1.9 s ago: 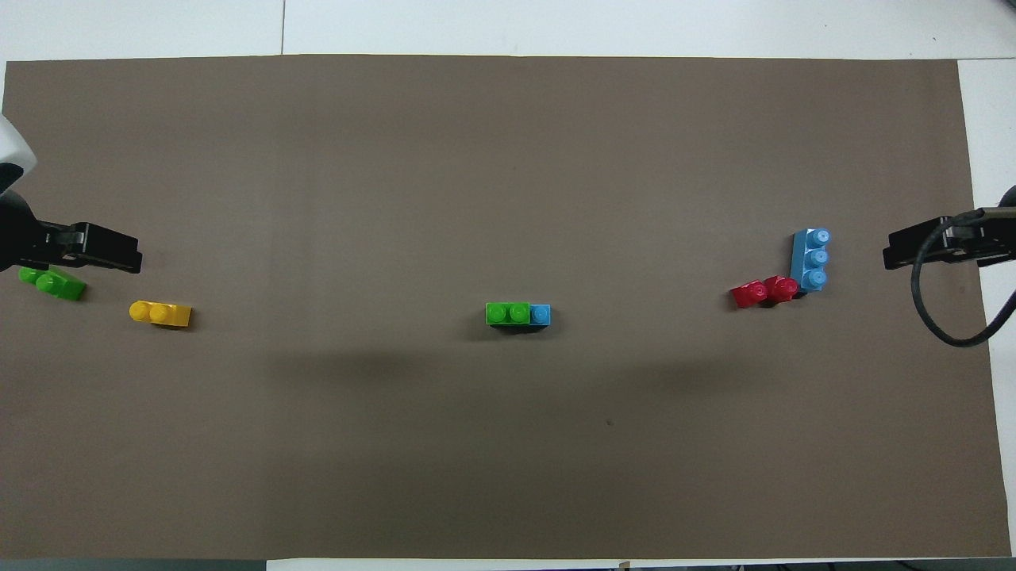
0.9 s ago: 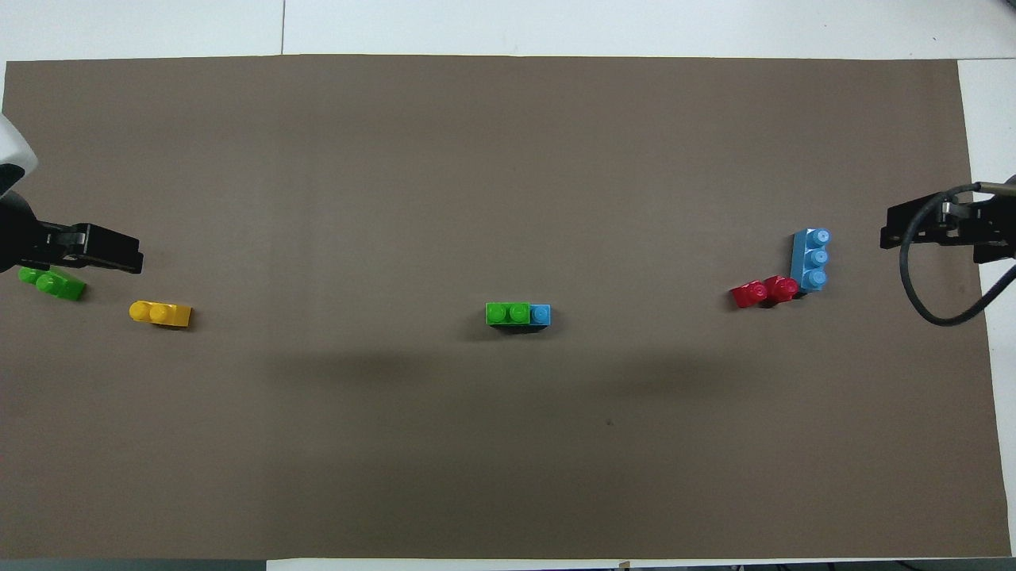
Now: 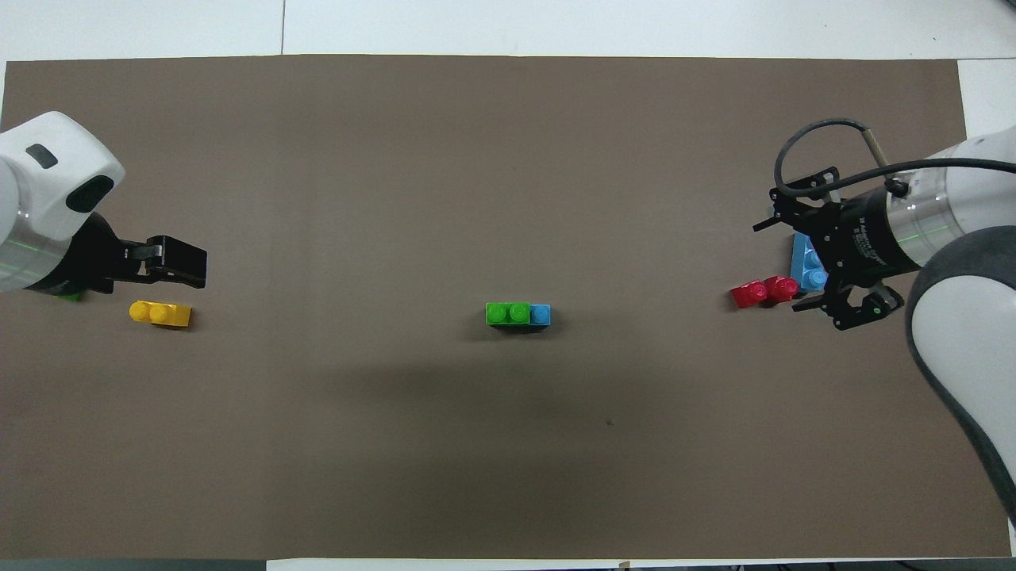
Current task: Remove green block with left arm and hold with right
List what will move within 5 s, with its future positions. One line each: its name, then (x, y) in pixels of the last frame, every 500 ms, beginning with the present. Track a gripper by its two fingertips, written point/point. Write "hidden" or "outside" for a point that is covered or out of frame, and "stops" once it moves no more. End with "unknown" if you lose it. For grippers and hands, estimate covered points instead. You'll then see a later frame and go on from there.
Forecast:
robot's left gripper: (193, 275)/(107, 280) (259, 289)/(176, 313) (329, 280)/(274, 343) (364, 272)/(346, 350) (413, 290)/(410, 364) (453, 290)/(456, 358) (463, 290)/(469, 357) (472, 288)/(481, 351) (482, 289)/(493, 350) (497, 292)/(509, 351) (496, 292)/(509, 350)
robot's right gripper: (801, 301)/(764, 229) (713, 314)/(696, 244) (652, 321)/(643, 255) (617, 332)/(611, 268) (590, 342)/(587, 280) (577, 352)/(576, 291) (569, 355)/(568, 296) (558, 352)/(559, 295) (554, 351)/(555, 296) (542, 356)/(543, 301) (542, 351)/(543, 300)

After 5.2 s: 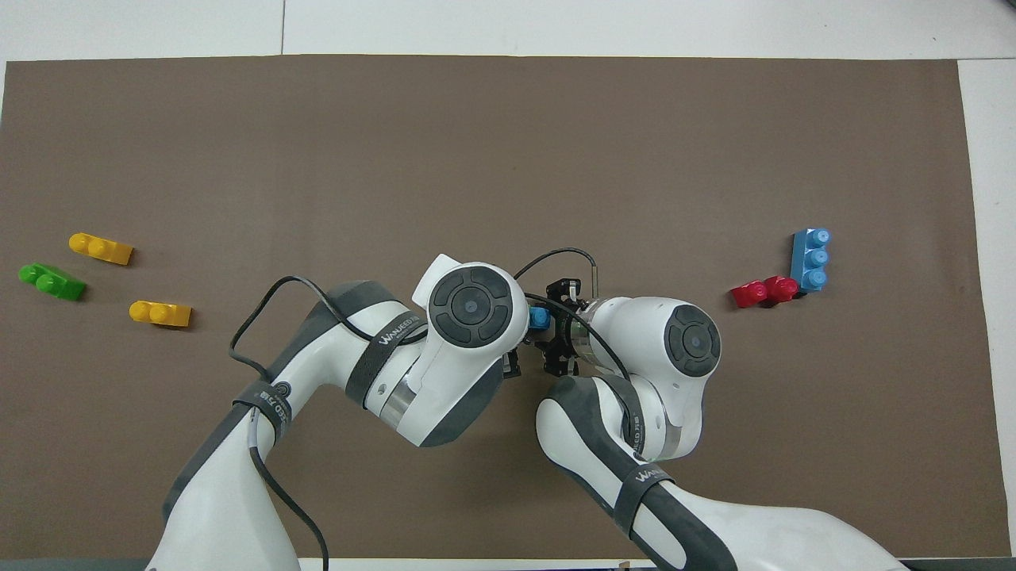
green block: hidden hidden hidden hidden (474, 305) (402, 281) (314, 255) (236, 249) (180, 245) (167, 239) (179, 236)
long blue block: (518, 319) (519, 323) (519, 324) (519, 323) (519, 321) (533, 297) (631, 233) (699, 216) (733, 221) (734, 230) (727, 234)
robot's left gripper: (496, 292)/(509, 349) (495, 291)/(508, 349) (499, 308)/(503, 331) (499, 308)/(502, 331) (462, 296)/(467, 319) (391, 268)/(392, 292) (302, 240)/(299, 264) (225, 232)/(217, 255) (175, 228)/(165, 249) (164, 221)/(155, 241) (176, 218)/(167, 238)
robot's right gripper: (540, 344)/(540, 306) (538, 332)/(538, 312) (537, 332)/(538, 311) (537, 332)/(538, 311) (537, 332)/(538, 311) (545, 310)/(545, 289) (648, 247)/(647, 223) (719, 225)/(716, 202) (746, 233)/(744, 212) (746, 244)/(744, 224) (738, 245)/(736, 225)

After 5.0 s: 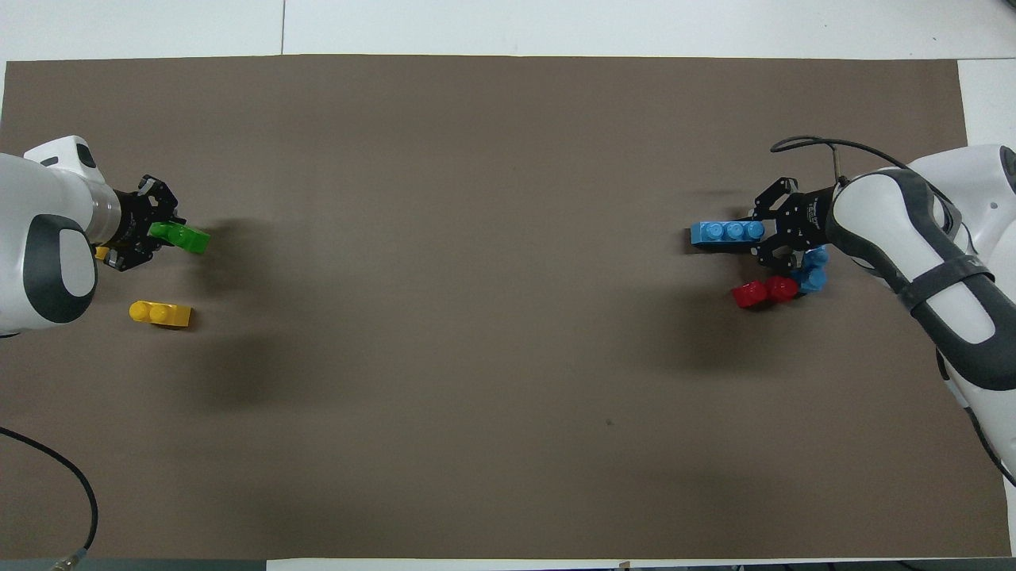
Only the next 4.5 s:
robot's left gripper: (176, 219)/(167, 238) (176, 219)/(167, 238) (181, 213)/(165, 241) (178, 191)/(148, 240) (183, 190)/(141, 238) (158, 221)/(91, 253) (118, 268)/(32, 286) (119, 270)/(30, 283) (124, 274)/(37, 287) (116, 272)/(26, 284)
robot's right gripper: (738, 245)/(736, 225) (740, 253)/(737, 216) (752, 253)/(747, 197) (803, 249)/(787, 186) (877, 248)/(833, 185) (944, 272)/(865, 244) (978, 272)/(890, 269) stops

